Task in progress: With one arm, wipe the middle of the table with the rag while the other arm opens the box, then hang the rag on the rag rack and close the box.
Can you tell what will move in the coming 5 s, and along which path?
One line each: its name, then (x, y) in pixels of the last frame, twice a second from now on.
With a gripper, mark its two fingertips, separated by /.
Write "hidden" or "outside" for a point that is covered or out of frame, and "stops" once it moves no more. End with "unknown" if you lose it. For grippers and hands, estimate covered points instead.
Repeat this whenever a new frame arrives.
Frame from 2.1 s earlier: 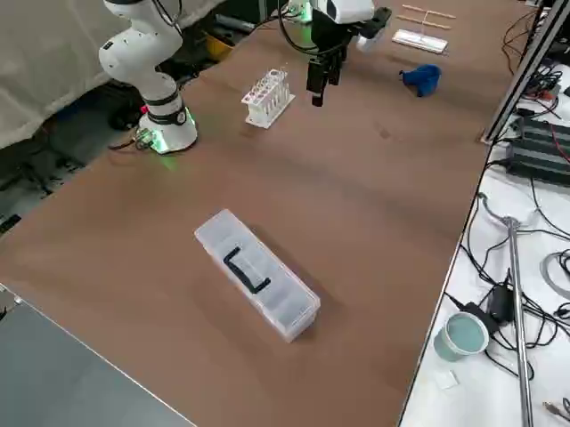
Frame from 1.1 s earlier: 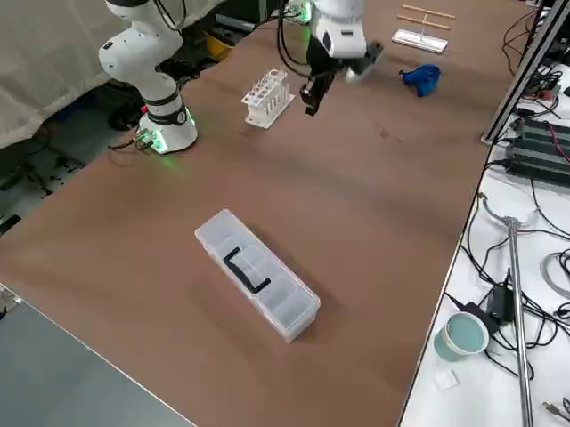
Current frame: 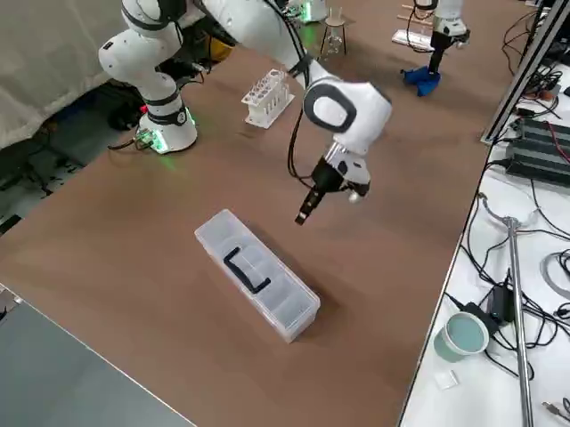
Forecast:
blue rag: (422, 80) (411, 88) (401, 96) (399, 101) (398, 106) (394, 112) (388, 120) (390, 122) (397, 120) (395, 121) (380, 126)
clear plastic box with black handle: (257, 275) (257, 275) (257, 275) (256, 274) (255, 273) (250, 277) (241, 285) (238, 289) stops
left gripper: (298, 223)/(301, 220) (287, 237)/(289, 233) (276, 250)/(278, 246) (267, 247)/(269, 243) (258, 244)/(261, 240) (240, 254)/(243, 250) (216, 273)/(218, 269) (231, 237)/(234, 232) (274, 163)/(276, 158) (299, 113)/(306, 101) (296, 99)/(314, 76)
right gripper: (430, 76)/(434, 74) (420, 85)/(423, 83) (410, 94)/(413, 93) (408, 91)/(412, 90) (406, 88)/(410, 87) (403, 94)/(407, 93) (398, 106)/(402, 105) (399, 109)/(403, 108) (405, 106)/(408, 106) (398, 108)/(401, 107) (374, 115)/(377, 114)

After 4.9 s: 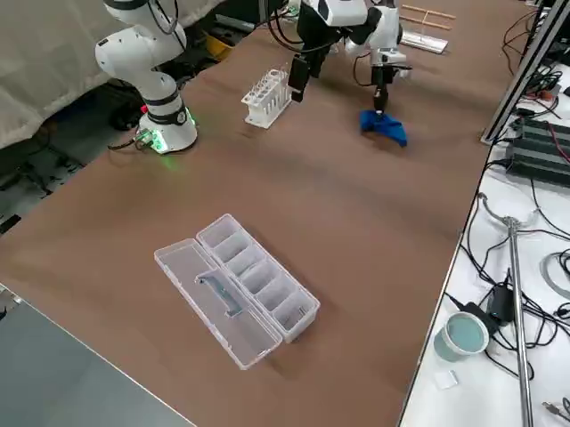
blue rag: (384, 126) (365, 127) (346, 127) (376, 93) (405, 58) (420, 31) (432, 5) (434, 5) (437, 8) (437, 12) (437, 15)
right gripper: (378, 115)/(381, 114) (358, 117)/(361, 116) (338, 118)/(341, 117) (375, 79)/(379, 78) (413, 40)/(416, 39) outside outside outside outside outside (446, 6)/(450, 8)

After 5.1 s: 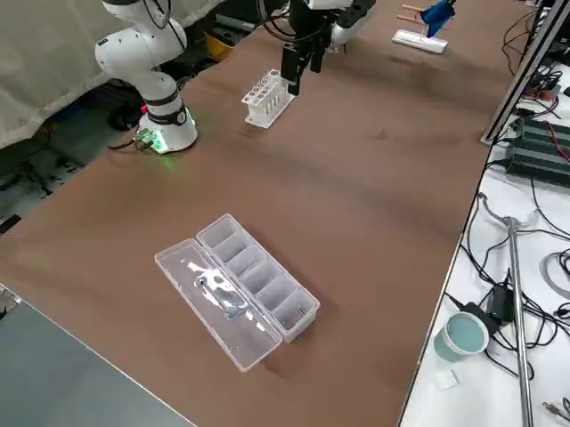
clear plastic box with black handle: (238, 290) (238, 290) (238, 290) (238, 290) (238, 290) (238, 290) (238, 290) (238, 290) (245, 284) (253, 278) (257, 275)
left gripper: (293, 94)/(315, 72) (293, 95)/(315, 72) (291, 99)/(306, 83) (287, 104)/(294, 96) (229, 176)/(230, 170) (156, 264)/(153, 259) (159, 292)/(155, 288) (182, 305)/(178, 302) (213, 288)/(209, 284) (243, 271)/(240, 267) (273, 243)/(270, 239)

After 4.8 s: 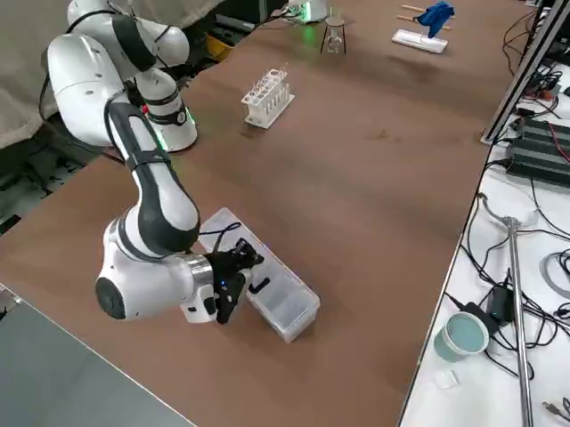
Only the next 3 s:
left gripper: (262, 261)/(258, 257) (289, 216)/(289, 211) (317, 171)/(319, 165) (330, 141)/(334, 132) (331, 123)/(339, 109) (320, 117)/(335, 98) (309, 111)/(331, 87)

